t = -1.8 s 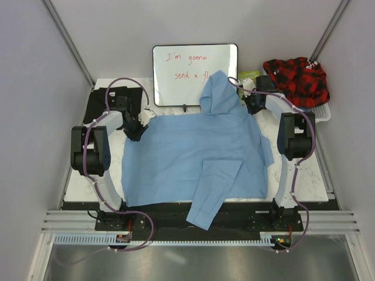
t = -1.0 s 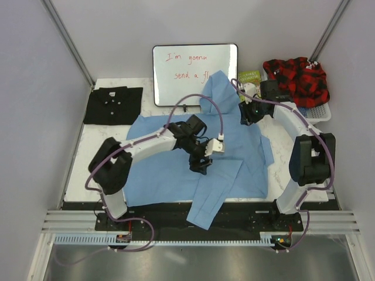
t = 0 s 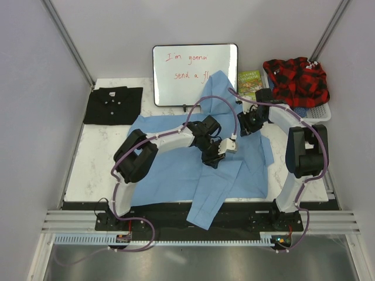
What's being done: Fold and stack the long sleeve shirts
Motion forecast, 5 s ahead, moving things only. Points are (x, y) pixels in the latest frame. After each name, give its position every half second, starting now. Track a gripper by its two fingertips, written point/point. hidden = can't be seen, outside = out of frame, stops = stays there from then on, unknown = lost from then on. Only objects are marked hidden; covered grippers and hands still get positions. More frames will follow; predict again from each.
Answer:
robot's left gripper: (217, 164)/(217, 168) (220, 180)/(220, 180) (212, 206)/(209, 213) (167, 149)/(170, 154) (154, 157)/(156, 161) (147, 124)/(154, 136) (135, 113)/(143, 123) (133, 112)/(141, 123) (131, 113)/(140, 122) (133, 111)/(139, 120) (140, 117)/(142, 123)
robot's right gripper: (241, 135)/(246, 133) (242, 134)/(247, 131) (243, 128)/(248, 125) (243, 133)/(246, 130) (253, 148)/(255, 145) (242, 108)/(249, 103) (235, 105)/(241, 102) (234, 107)/(239, 105) (234, 110)/(236, 109) (235, 107)/(235, 107) (235, 106)/(235, 106)

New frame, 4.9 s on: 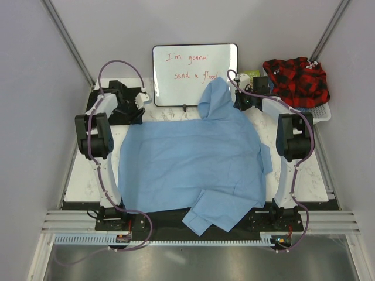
light blue long sleeve shirt: (196, 161) (196, 161) (196, 159) (197, 163) (197, 171) (197, 172) (197, 172) (199, 165) stops
robot's left gripper: (140, 117)/(142, 123) (141, 122)/(141, 122) (139, 117)/(139, 117) (137, 129)/(137, 129) (136, 150)/(136, 150) (134, 153)/(134, 159) (134, 150)/(137, 155) (139, 137)/(141, 140) (138, 130)/(145, 138) (139, 130)/(145, 138) (138, 126)/(144, 135)
robot's right gripper: (235, 106)/(235, 106) (235, 103)/(235, 103) (239, 101)/(239, 101) (245, 111)/(245, 111) (248, 134)/(248, 134) (250, 151)/(253, 147) (246, 144)/(250, 141) (248, 133)/(252, 130) (233, 103)/(245, 97) (232, 111)/(237, 109) (231, 112)/(235, 110)

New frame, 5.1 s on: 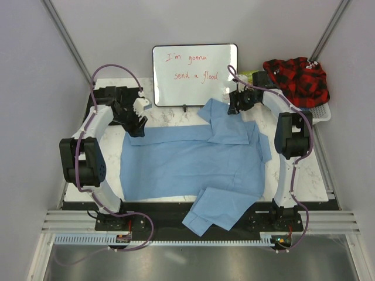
robot's left gripper: (138, 126)/(144, 135) (137, 126)/(146, 138) (137, 126)/(146, 137) (141, 128)/(150, 139) (174, 120)/(179, 133) (191, 114)/(198, 125) (181, 115)/(188, 126) (180, 116)/(187, 127) (179, 116)/(187, 127) (184, 113)/(190, 126) (190, 126)/(192, 142)
robot's right gripper: (229, 113)/(238, 109) (229, 115)/(239, 110) (231, 114)/(231, 114) (216, 164)/(217, 157) (228, 142)/(234, 134) (218, 128)/(226, 127) (215, 124)/(220, 124) (213, 125)/(217, 125) (214, 126)/(214, 126) (204, 123)/(204, 123) (204, 136)/(204, 136)

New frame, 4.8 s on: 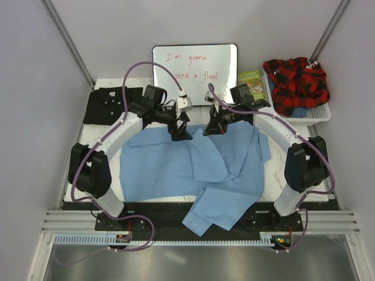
light blue long sleeve shirt: (198, 167) (198, 167) (198, 167) (198, 167) (198, 167) (198, 167) (198, 167) (198, 167) (199, 166) (200, 160) (201, 158)
robot's left gripper: (190, 121)/(192, 137) (195, 138)/(196, 142) (194, 174)/(194, 174) (195, 160)/(195, 160) (170, 147)/(170, 147) (160, 148)/(160, 148) (152, 139)/(152, 139) (139, 139)/(145, 141) (138, 144)/(144, 147) (141, 137)/(147, 139) (158, 143)/(163, 153)
robot's right gripper: (204, 134)/(204, 134) (203, 141)/(203, 141) (218, 132)/(222, 125) (218, 133)/(222, 127) (221, 132)/(228, 124) (226, 136)/(234, 128) (227, 137)/(235, 130) (228, 137)/(237, 130) (237, 145)/(245, 139) (239, 135)/(248, 129) (243, 140)/(252, 130)

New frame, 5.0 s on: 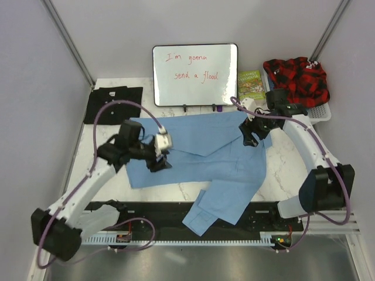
light blue long sleeve shirt: (201, 158) (201, 158) (201, 158) (201, 157) (200, 154) (200, 152) stops
robot's left gripper: (169, 153)/(171, 166) (210, 211)/(204, 221) (211, 208)/(207, 215) (219, 188)/(219, 188) (221, 170)/(221, 170) (223, 165)/(223, 165) (216, 159)/(218, 167) (144, 181)/(145, 189) (136, 183)/(137, 192) (142, 175)/(142, 186) (140, 184)/(139, 192)
robot's right gripper: (244, 144)/(252, 133) (247, 155)/(255, 144) (247, 161)/(254, 148) (247, 167)/(254, 151) (245, 174)/(251, 155) (243, 176)/(245, 161) (242, 168)/(242, 168) (244, 162)/(244, 162) (245, 157)/(245, 157) stops

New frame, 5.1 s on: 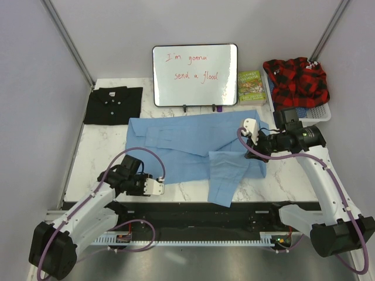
light blue long sleeve shirt: (200, 149) (200, 149) (199, 147) (199, 144) stops
robot's left gripper: (141, 183)/(140, 190) (138, 186)/(138, 186) (139, 166)/(139, 166) (139, 147)/(139, 147) (138, 145)/(138, 145) (139, 145)/(139, 145) (136, 142)/(137, 148) (141, 143)/(144, 150) (138, 155)/(141, 160) (172, 138)/(174, 148) (169, 147)/(174, 157)
robot's right gripper: (245, 156)/(245, 156) (247, 158)/(247, 158) (245, 136)/(245, 136) (239, 119)/(239, 119) (231, 115)/(231, 115) (230, 113)/(230, 113) (228, 118)/(232, 107) (251, 144)/(253, 141) (257, 158)/(259, 157) (249, 146)/(252, 143) (230, 168)/(231, 162)

